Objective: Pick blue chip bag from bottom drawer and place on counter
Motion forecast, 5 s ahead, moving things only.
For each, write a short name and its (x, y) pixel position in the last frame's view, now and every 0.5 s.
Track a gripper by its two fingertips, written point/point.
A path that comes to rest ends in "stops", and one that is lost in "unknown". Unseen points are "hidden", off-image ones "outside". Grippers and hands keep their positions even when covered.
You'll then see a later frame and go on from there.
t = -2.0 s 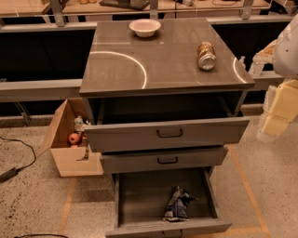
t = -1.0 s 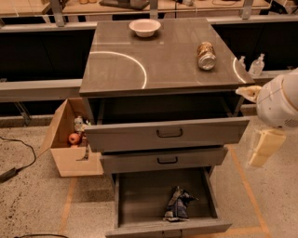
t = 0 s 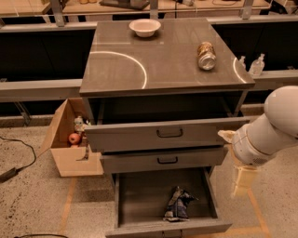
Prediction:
robot gripper with yellow fingers: (218, 133)/(236, 196) (214, 141)/(231, 202) (204, 152)/(227, 209) (201, 157)/(226, 211) (197, 162)/(224, 214) (191, 168)/(220, 217) (180, 177)/(212, 220) (170, 185)/(203, 221) (163, 188)/(196, 218) (159, 189)/(192, 215) (158, 190)/(190, 212)

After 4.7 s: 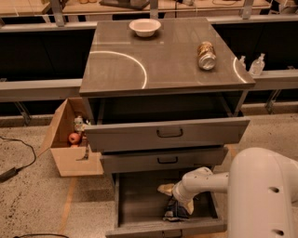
blue chip bag: (179, 205) (179, 205) (178, 205) (177, 206) (180, 208) (189, 207) (201, 204) (214, 196) (219, 193) (223, 178) (231, 159)
robot gripper with yellow fingers: (158, 189)/(191, 213) (159, 191)/(191, 212) (163, 196)/(186, 210) (169, 201)/(183, 208) (176, 204)/(186, 209) (186, 200)/(195, 205) (198, 196)/(209, 202) (216, 187)/(226, 197) (223, 185)/(232, 195) (227, 170)/(237, 180) (236, 151)/(247, 162)

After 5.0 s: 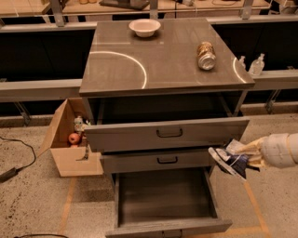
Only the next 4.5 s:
blue chip bag: (231, 159) (244, 135) (251, 108) (234, 86) (216, 63) (189, 58) (162, 53) (151, 52) (148, 62) (148, 62)
robot gripper with yellow fingers: (236, 151)/(247, 162) (249, 128)/(263, 139) (258, 100)/(273, 112) (240, 78)/(254, 90) (223, 56)/(235, 68) (195, 52)/(207, 62) (167, 47)/(180, 57) (153, 44)/(166, 55) (144, 40)/(158, 58) (154, 21)/(176, 66)

